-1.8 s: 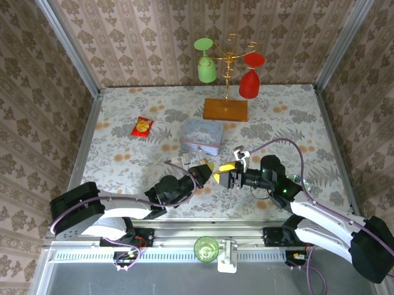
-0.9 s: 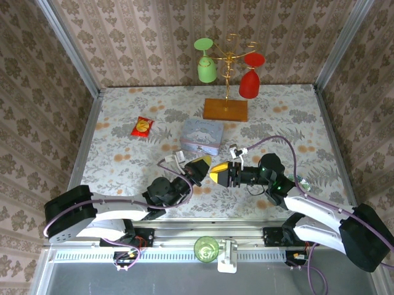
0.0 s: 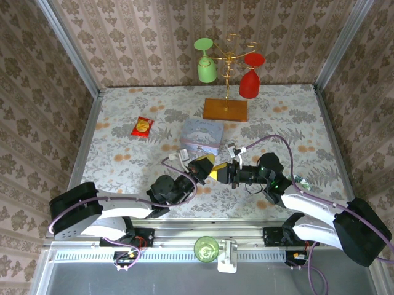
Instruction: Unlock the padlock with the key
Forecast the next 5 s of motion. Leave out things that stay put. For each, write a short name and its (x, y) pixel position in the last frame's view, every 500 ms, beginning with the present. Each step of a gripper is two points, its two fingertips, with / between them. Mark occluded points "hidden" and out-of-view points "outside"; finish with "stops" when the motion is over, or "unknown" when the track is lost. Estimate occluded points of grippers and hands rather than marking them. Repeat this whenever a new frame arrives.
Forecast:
small silver key: (208, 173) (211, 174) (205, 181) (204, 181) (204, 181) (203, 181) (203, 180) (204, 179) (206, 177) (201, 176) (200, 175)
robot's left gripper: (213, 155)/(214, 155) (194, 150)/(202, 151) (207, 167)/(211, 168) (207, 172)/(211, 172) (206, 172)/(210, 172) (204, 171)/(209, 171) (208, 170)/(209, 170) (208, 170)/(208, 170) (204, 169)/(204, 169) (203, 165)/(203, 165) (204, 163)/(204, 163)
robot's right gripper: (209, 172)/(209, 172) (212, 180)/(212, 179) (207, 186)/(207, 186) (206, 186)/(206, 186) (205, 185)/(205, 185) (205, 184)/(205, 184) (204, 182)/(204, 182) (205, 181)/(205, 181) (210, 182)/(213, 178) (201, 178)/(203, 174) (200, 175)/(200, 174)

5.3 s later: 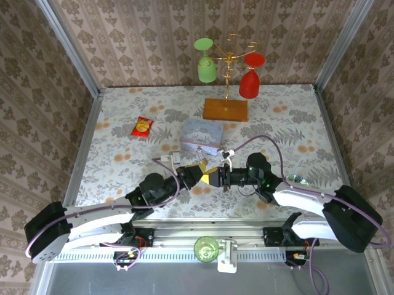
small silver key: (201, 175) (205, 179) (209, 180) (213, 180) (217, 178) (218, 175) (216, 173) (213, 173) (211, 171) stops
robot's left gripper: (201, 165)/(204, 165) (192, 163)/(199, 163) (198, 167)/(206, 167) (191, 164)/(203, 161) (201, 155)/(210, 152) (204, 153)/(208, 152) (206, 155)/(207, 154) (206, 158)/(206, 157) stops
robot's right gripper: (202, 177)/(202, 177) (207, 184)/(208, 184) (209, 185)/(210, 185) (215, 183)/(215, 183) (220, 182)/(220, 182) (220, 179)/(220, 179) (217, 176)/(217, 176) (214, 178)/(214, 178) (212, 173)/(212, 174) stops

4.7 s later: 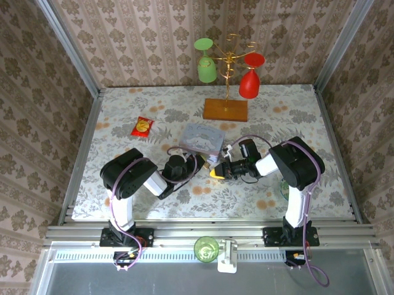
small brass padlock: (205, 163) (204, 163) (204, 163) (205, 163) (205, 163) (205, 162) (204, 162) (203, 160) (203, 154) (203, 151) (203, 149)
small silver key: (209, 170) (209, 169) (212, 168) (212, 167) (212, 167) (211, 167) (210, 166) (209, 165) (209, 159) (209, 156) (209, 153)
robot's left gripper: (205, 159)/(205, 158) (204, 159)/(204, 159) (204, 159)/(205, 158) (205, 159)/(205, 159) (205, 158)/(205, 158) (204, 158)/(205, 157) (204, 158)/(204, 157) (202, 156)/(203, 156) (202, 151)/(203, 151) (202, 147)/(202, 146) (202, 145)/(203, 144)
robot's right gripper: (211, 174)/(211, 174) (211, 173)/(211, 174) (213, 171)/(213, 171) (214, 170)/(215, 170) (214, 168)/(215, 168) (213, 169)/(213, 169) (212, 168)/(212, 169) (210, 167)/(211, 167) (211, 163)/(211, 163) (210, 158)/(210, 158) (210, 156)/(210, 157)

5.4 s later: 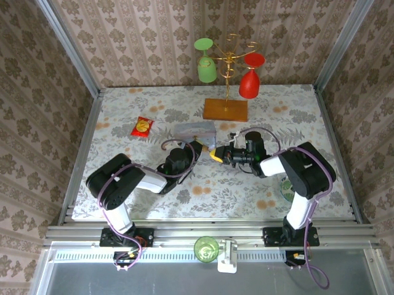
light blue tin box: (196, 136) (196, 136) (199, 137) (202, 139) (205, 141) (209, 143) stops
small brass padlock: (203, 146) (204, 147) (207, 149) (208, 156) (212, 163) (214, 165) stops
small silver key: (209, 151) (211, 151) (212, 152) (212, 159) (214, 167) (214, 171) (217, 172) stops
robot's left gripper: (202, 143)/(202, 143) (204, 143)/(204, 142) (208, 146)/(208, 146) (206, 149)/(206, 148) (210, 159)/(212, 156) (210, 162)/(215, 158) (215, 167)/(220, 163) (217, 167)/(220, 165) (217, 166)/(220, 163) (217, 163)/(218, 162) (218, 163)/(219, 162)
robot's right gripper: (210, 154)/(210, 154) (212, 152)/(212, 153) (214, 155)/(214, 155) (212, 158)/(212, 158) (215, 171)/(215, 171) (212, 179)/(212, 179) (214, 178)/(215, 178) (217, 177)/(217, 177) (217, 176)/(218, 176) (217, 176)/(218, 176) (220, 172)/(227, 170)

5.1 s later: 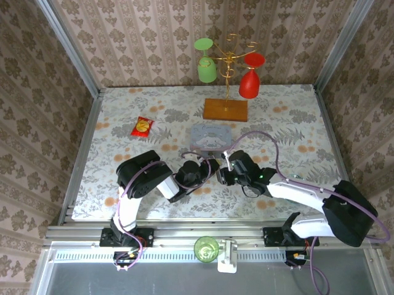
robot's left gripper: (218, 163)/(219, 162) (218, 163)/(219, 161) (218, 163)/(219, 161) (217, 163)/(218, 161) (216, 163)/(218, 161) (216, 162)/(218, 161) (217, 162)/(218, 161) (217, 162)/(218, 161) (216, 162)/(217, 161) (211, 166)/(213, 164) (199, 169)/(202, 167)
robot's right gripper: (219, 173)/(226, 170) (219, 176)/(225, 172) (219, 173)/(220, 172) (218, 173)/(219, 173) (217, 174)/(218, 174) (221, 171)/(225, 172) (220, 177)/(229, 173) (217, 172)/(220, 170) (217, 172)/(218, 172) (215, 175)/(215, 175) (217, 170)/(218, 171)

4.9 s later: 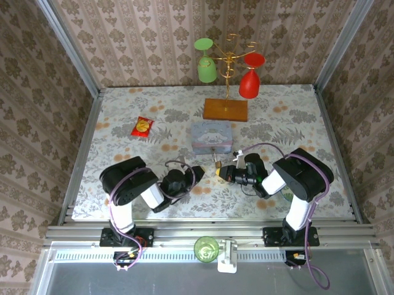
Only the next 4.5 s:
robot's left gripper: (202, 170)/(204, 168) (213, 151)/(221, 151) (216, 160)/(225, 162) (214, 160)/(225, 164) (213, 164)/(221, 167) (214, 163)/(218, 165) (216, 156)/(219, 159) (217, 148)/(221, 152) (206, 150)/(216, 157) (205, 156)/(213, 160)
robot's right gripper: (217, 171)/(218, 171) (219, 166)/(224, 169) (239, 158)/(245, 161) (241, 151)/(247, 154) (239, 140)/(246, 143) (231, 127)/(238, 130) (226, 129)/(231, 131) stops

